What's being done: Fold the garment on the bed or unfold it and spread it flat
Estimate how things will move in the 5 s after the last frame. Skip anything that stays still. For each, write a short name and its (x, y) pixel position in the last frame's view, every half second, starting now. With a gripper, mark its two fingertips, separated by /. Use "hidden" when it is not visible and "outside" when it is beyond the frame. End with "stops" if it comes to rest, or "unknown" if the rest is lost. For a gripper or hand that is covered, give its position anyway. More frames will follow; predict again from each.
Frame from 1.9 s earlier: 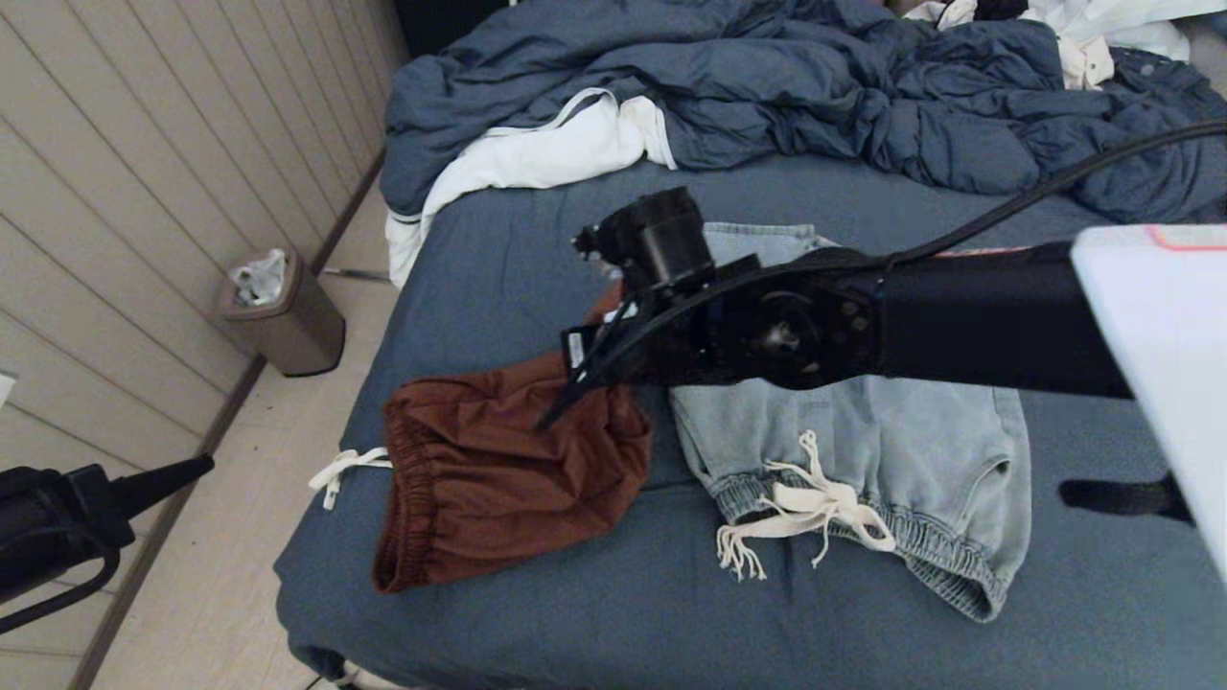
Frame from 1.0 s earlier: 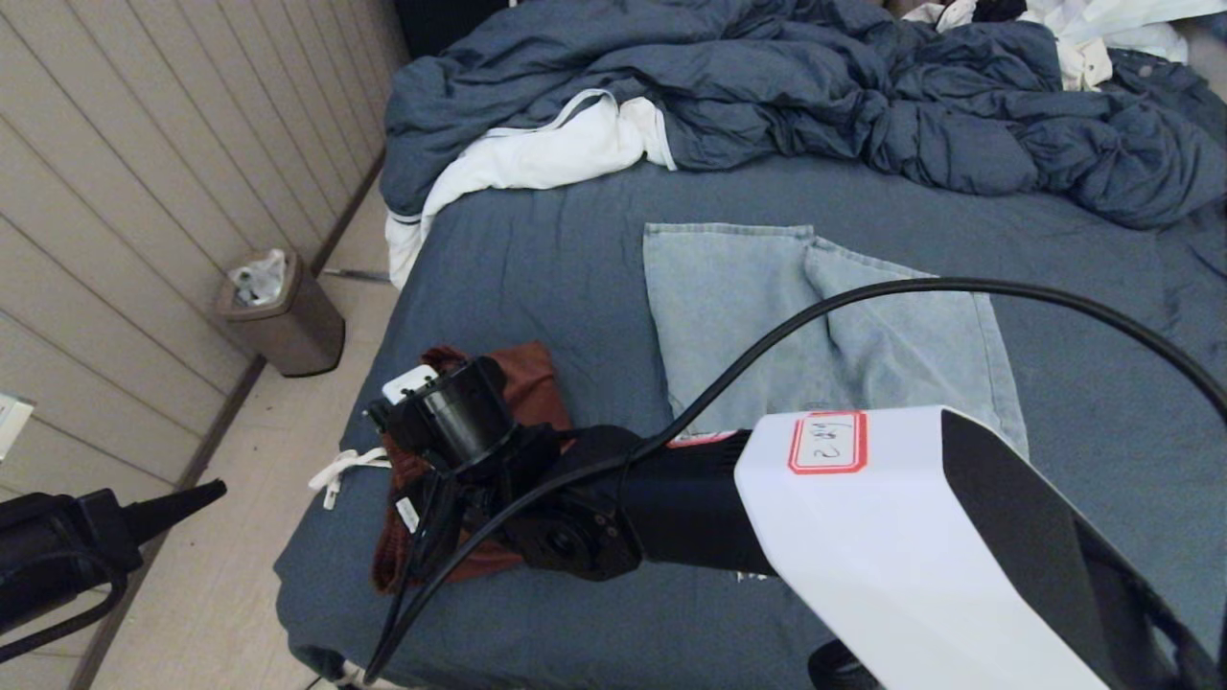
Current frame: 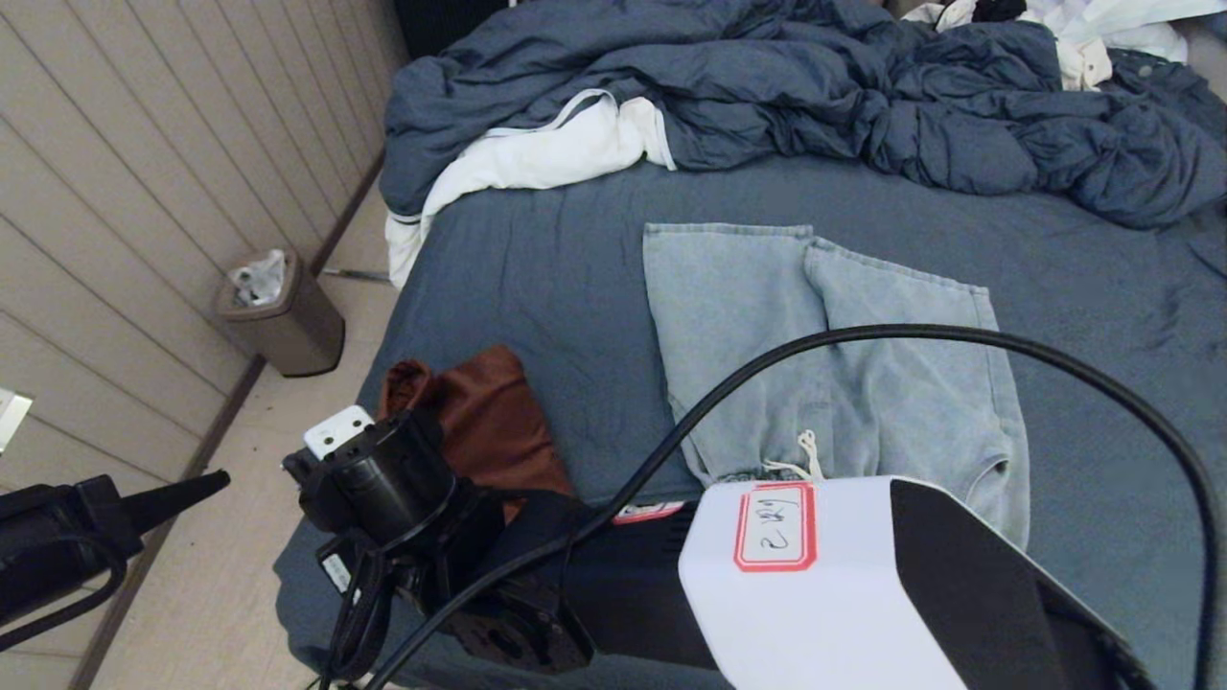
robot's left gripper: (229, 477)/(230, 476) (227, 475)/(228, 474) (217, 439)/(218, 438) (286, 430)/(287, 429) (450, 405)/(452, 404) (611, 401)/(612, 401) (671, 441)/(673, 441) (686, 460)/(688, 460) (674, 457)/(676, 457) (670, 485)/(712, 489) (691, 483)/(764, 495)
robot's right gripper: (365, 516)/(382, 503) (338, 520)/(409, 468) (433, 414)/(482, 388) (638, 360)/(641, 359) (795, 374)/(797, 374) (788, 367)/(790, 367) (821, 353)/(824, 353) (830, 350)/(833, 350) (852, 313)/(855, 313) (857, 300)/(860, 301) (828, 327)/(831, 327)

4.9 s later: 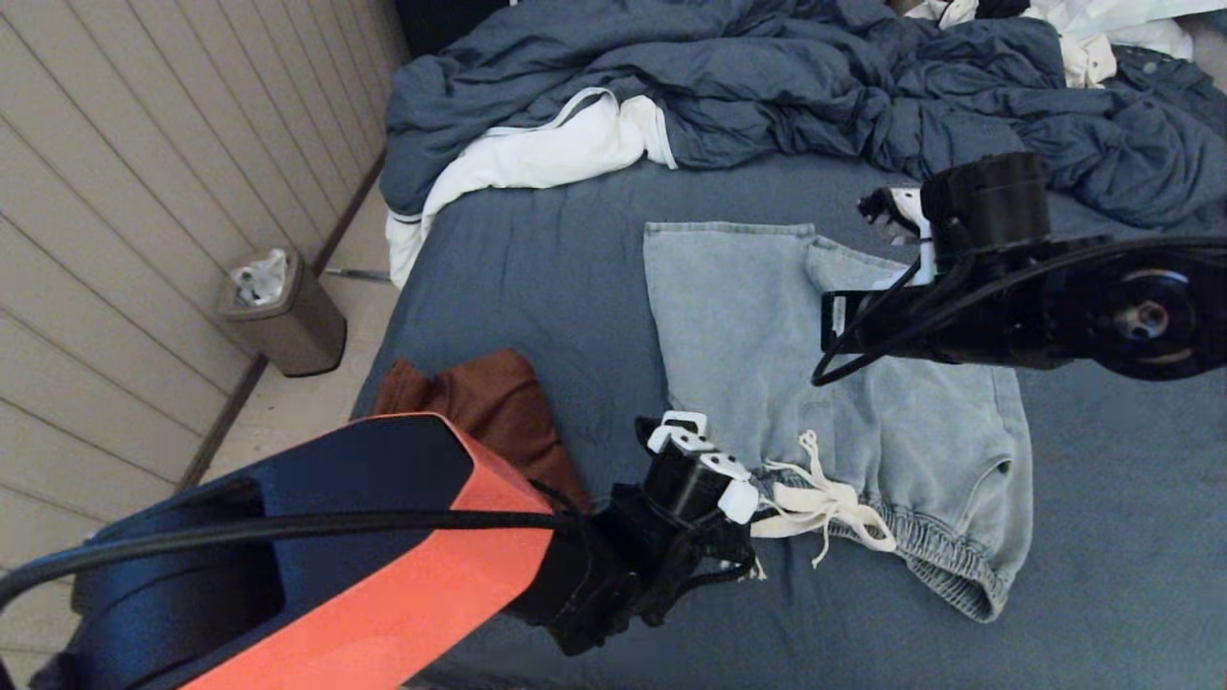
light blue denim shorts: (842, 402) (842, 402) (842, 402) (842, 402) (826, 399) (797, 411) (765, 431) (750, 444) (753, 446) (776, 444) (794, 443)
robot's left gripper: (687, 490)/(757, 502) (694, 478)/(773, 491) (698, 478)/(771, 491) (729, 487)/(731, 487) (683, 485)/(686, 485) (635, 499)/(638, 500) (592, 518)/(595, 519) (569, 529)/(572, 530) (592, 549)/(596, 551) (735, 573)/(739, 576) (875, 660)/(880, 663)
robot's right gripper: (835, 321)/(838, 321) (805, 352)/(807, 352) (802, 355)/(805, 355) (802, 351)/(805, 350) (810, 341)/(812, 341) (812, 338)/(814, 337) (806, 346)/(809, 345) (793, 368)/(796, 367) (785, 389)/(787, 388) (794, 380)/(796, 380) (813, 364)/(816, 363)

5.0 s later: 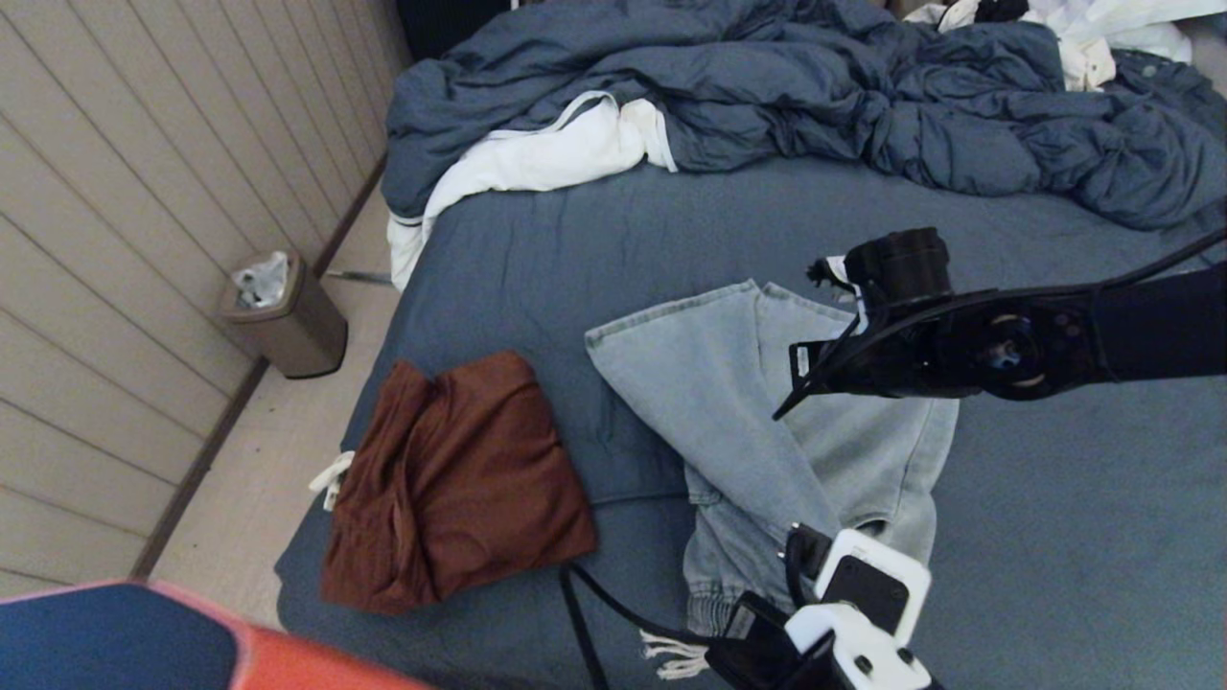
robot's left gripper: (875, 660)/(880, 663) outside outside (792, 522)/(795, 524) (710, 443)/(713, 444) (838, 545)/(842, 547) (850, 590)/(854, 592) (845, 566)/(926, 613) (791, 490)/(901, 539) (839, 532)/(978, 609) (623, 373)/(698, 384)

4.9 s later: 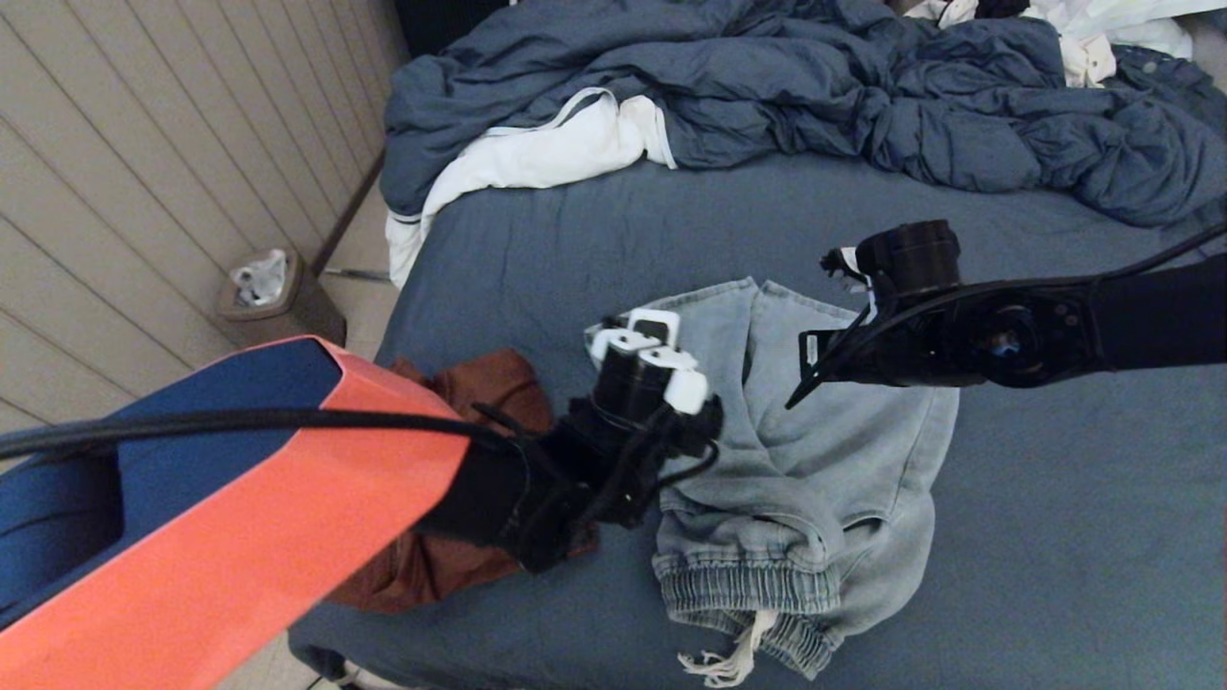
light blue denim shorts: (786, 452) (786, 452) (786, 452) (786, 452) (786, 452) (786, 452) (786, 452) (789, 451) (810, 457) (830, 463) (848, 468)
robot's left gripper: (648, 386)/(736, 404) (523, 351)/(524, 351) (403, 351)/(405, 351) (382, 363)/(384, 363) (384, 370)/(386, 369) (391, 378)/(392, 378) (395, 385)/(397, 385) (395, 387)/(397, 386) (405, 397)/(406, 396) (423, 413)/(424, 412) (434, 422)/(436, 422)
robot's right gripper: (821, 357)/(824, 356) (800, 376)/(803, 376) (712, 352)/(715, 352) (640, 344)/(669, 337) (600, 372)/(653, 355) (600, 387)/(654, 368) (639, 366)/(642, 365) (664, 301)/(667, 300) (792, 261)/(795, 260) (939, 293)/(944, 293) (1011, 354)/(1015, 355)

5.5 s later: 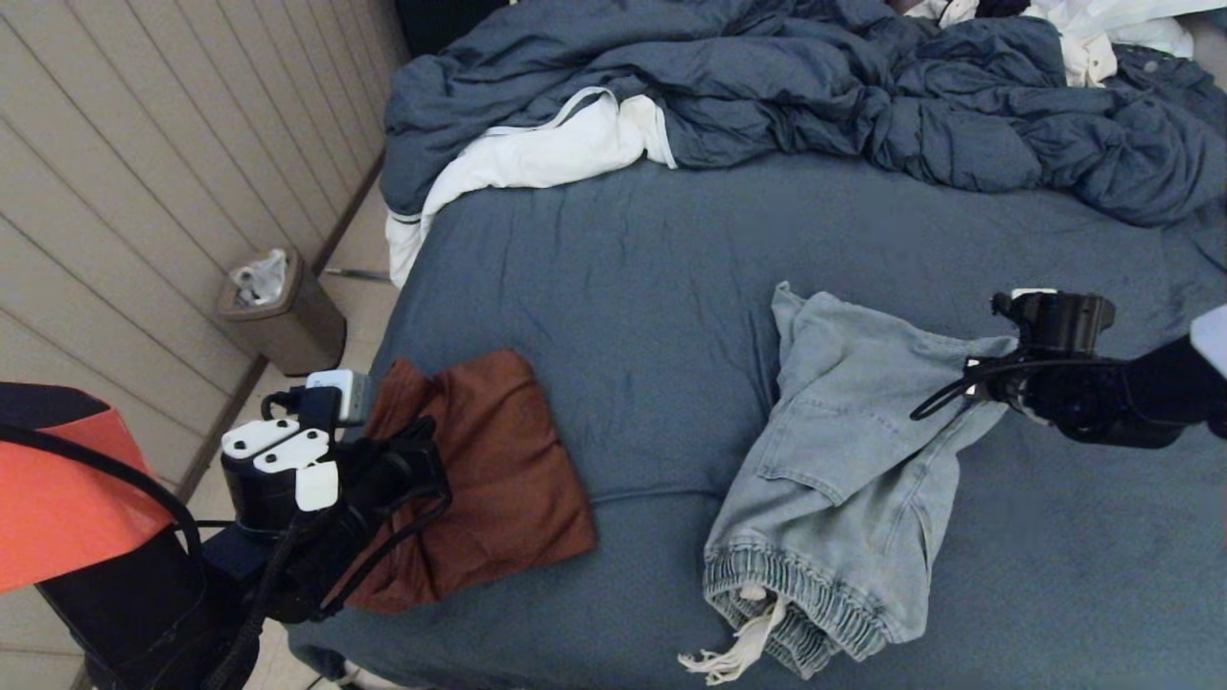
light blue denim shorts: (849, 473) (849, 473) (849, 473) (849, 473) (849, 473) (849, 473) (849, 473) (849, 468) (837, 460) (793, 449) (732, 433)
robot's right gripper: (993, 370)/(1021, 372) (984, 322)/(1046, 325) (878, 378)/(881, 377) (801, 520)/(838, 499) (762, 598)/(820, 543) (770, 647)/(826, 568) (742, 651)/(794, 571) (757, 605)/(799, 541) (759, 560)/(776, 536) (682, 534)/(703, 511) (574, 448)/(604, 431)

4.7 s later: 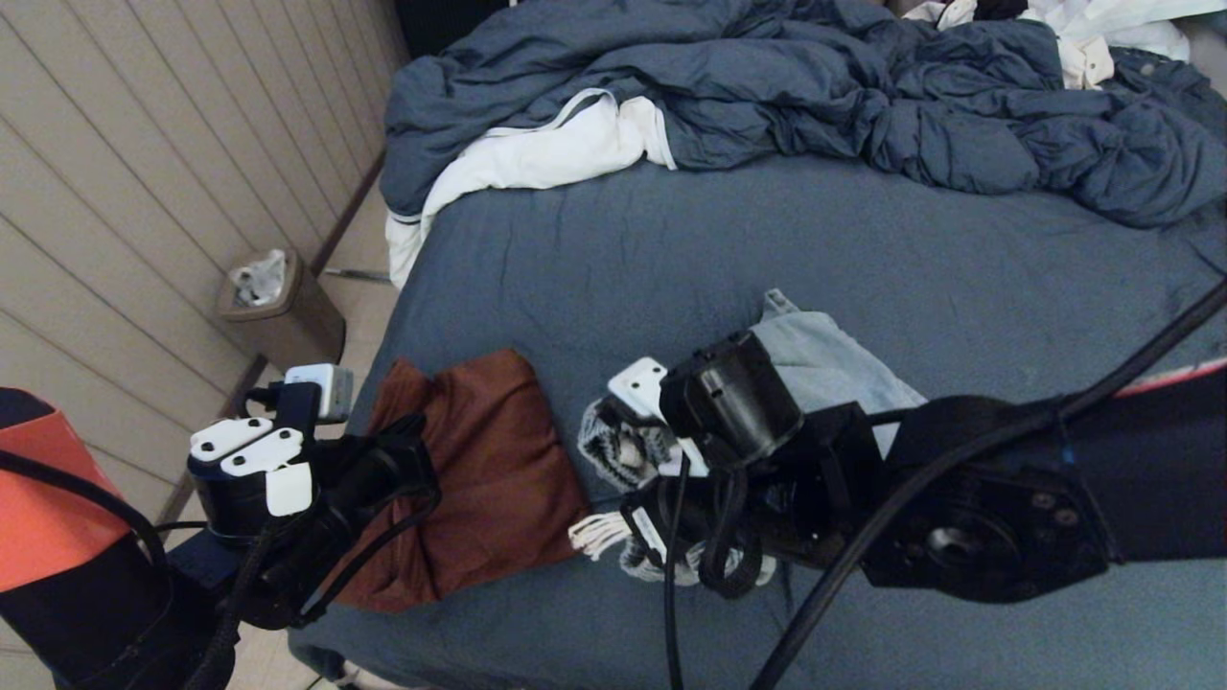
light blue denim shorts: (763, 443) (706, 425) (732, 421) (757, 416) (772, 420) stops
robot's left gripper: (427, 418)/(429, 418) (432, 422)/(433, 422) (432, 424)/(433, 424) (433, 427)/(434, 427) (433, 429)/(435, 429) (433, 429)/(435, 429) (424, 415)/(426, 415) (301, 351)/(303, 351) (76, 443)/(79, 443) outside/(1, 653) outside
robot's right gripper: (633, 494)/(658, 473) (549, 414)/(580, 400) (694, 366)/(720, 360) (811, 359)/(834, 356) (832, 375)/(865, 373) (827, 363)/(887, 358) (861, 336)/(922, 332) (1019, 350)/(1022, 350) (1216, 550)/(1221, 550) outside outside

